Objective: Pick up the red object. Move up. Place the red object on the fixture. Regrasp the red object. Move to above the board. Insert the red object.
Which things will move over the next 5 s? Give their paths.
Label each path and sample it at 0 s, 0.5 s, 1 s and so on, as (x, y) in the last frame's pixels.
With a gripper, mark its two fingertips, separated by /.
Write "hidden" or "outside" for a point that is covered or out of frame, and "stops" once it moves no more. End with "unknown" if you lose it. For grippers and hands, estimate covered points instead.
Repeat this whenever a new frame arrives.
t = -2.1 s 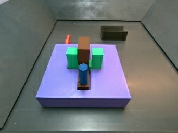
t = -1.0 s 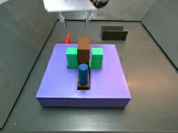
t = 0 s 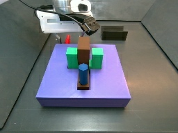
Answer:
red peg: (68, 41) (68, 41) (68, 41) (68, 41) (67, 41) (66, 41) (65, 41) (65, 39) (64, 32) (71, 25) (82, 20)
gripper: (79, 45)/(61, 46) (79, 45)/(61, 46) (77, 46)/(59, 47) (75, 46)/(57, 47) (72, 47)/(60, 47) (69, 47)/(61, 47) (69, 47)/(60, 47) (69, 46)/(60, 46) (67, 36)/(59, 36) (75, 28)/(67, 29) (86, 23)/(78, 23)

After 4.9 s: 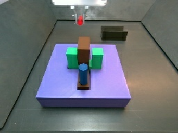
red peg: (80, 21) (90, 19) (100, 17) (108, 21) (115, 24) (114, 28) (116, 28) (118, 29) stops
gripper: (84, 23)/(76, 23) (94, 20)/(86, 21) (103, 17)/(95, 18) (113, 20)/(105, 21) (119, 22)/(111, 24) (119, 27)/(111, 28) (122, 27)/(114, 29) (128, 22)/(110, 26) (130, 15)/(111, 19) (131, 15)/(112, 18) (130, 14)/(111, 17)

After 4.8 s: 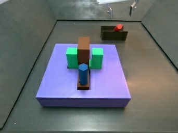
gripper: (130, 15)/(112, 17) (130, 14)/(111, 17) (131, 14)/(112, 17) (132, 18)/(113, 20) (131, 23)/(112, 25) (129, 24)/(111, 27) (126, 27)/(109, 30) (126, 27)/(109, 30) (121, 27)/(113, 29) (121, 27)/(113, 28) (121, 26)/(113, 27)

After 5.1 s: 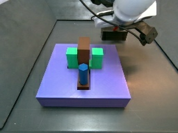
red peg: (116, 27) (120, 9) hidden hidden hidden (85, 0) (84, 5) (84, 18) (87, 31) (87, 36) (86, 38)
gripper: (121, 25)/(113, 26) (124, 14)/(115, 16) outside outside outside outside outside (90, 11)/(77, 11) (93, 25)/(81, 25) (92, 28)/(80, 28) (90, 28)/(78, 28)

